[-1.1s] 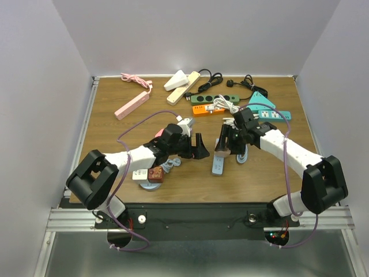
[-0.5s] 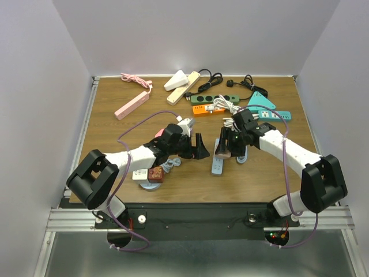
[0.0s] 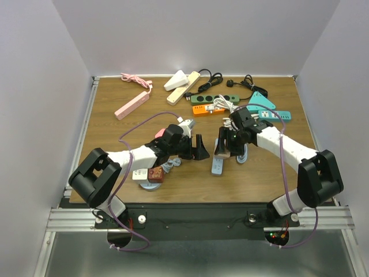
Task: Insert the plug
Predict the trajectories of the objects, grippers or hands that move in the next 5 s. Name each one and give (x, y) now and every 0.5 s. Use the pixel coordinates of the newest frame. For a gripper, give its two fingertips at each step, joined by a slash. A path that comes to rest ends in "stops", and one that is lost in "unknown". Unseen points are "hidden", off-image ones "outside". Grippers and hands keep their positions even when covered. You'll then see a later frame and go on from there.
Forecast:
pink cube plug adapter: (223, 151) (222, 150) (222, 149) (223, 148) (227, 147) (230, 147) (229, 148) hidden hidden hidden hidden
robot's left gripper: (196, 154)/(209, 156) (196, 156)/(209, 158) (197, 157)/(209, 159) (197, 157)/(210, 159) (198, 157)/(210, 159) (198, 157)/(210, 158) (200, 157)/(213, 158) (205, 161)/(217, 161) (210, 161)/(216, 161) (213, 161)/(216, 161) (213, 161)/(216, 161)
robot's right gripper: (214, 153)/(226, 156) (215, 151)/(227, 153) (215, 148)/(228, 150) (216, 148)/(229, 149) (219, 139)/(232, 141) (228, 143)/(241, 145) (221, 146)/(234, 149) (222, 143)/(235, 145) (219, 143)/(231, 145) (218, 144)/(230, 146) (217, 145)/(229, 147)

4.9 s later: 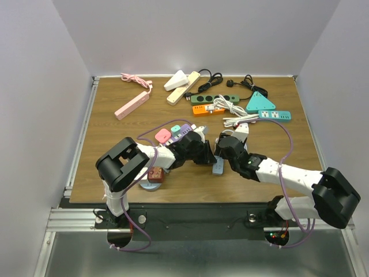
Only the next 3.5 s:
robot's left gripper: (213, 161)/(216, 161) (213, 161)/(216, 161) (214, 161)/(216, 161) (205, 165)/(213, 165) (187, 158)/(198, 158) (170, 142)/(182, 140) (161, 129)/(176, 127) (138, 121)/(156, 116)
robot's right gripper: (217, 145)/(230, 146) (217, 147)/(229, 149) (216, 147)/(229, 150) (214, 149)/(227, 151) (213, 150)/(225, 152) (211, 149)/(224, 150) (202, 140)/(223, 139) (234, 123)/(254, 128)

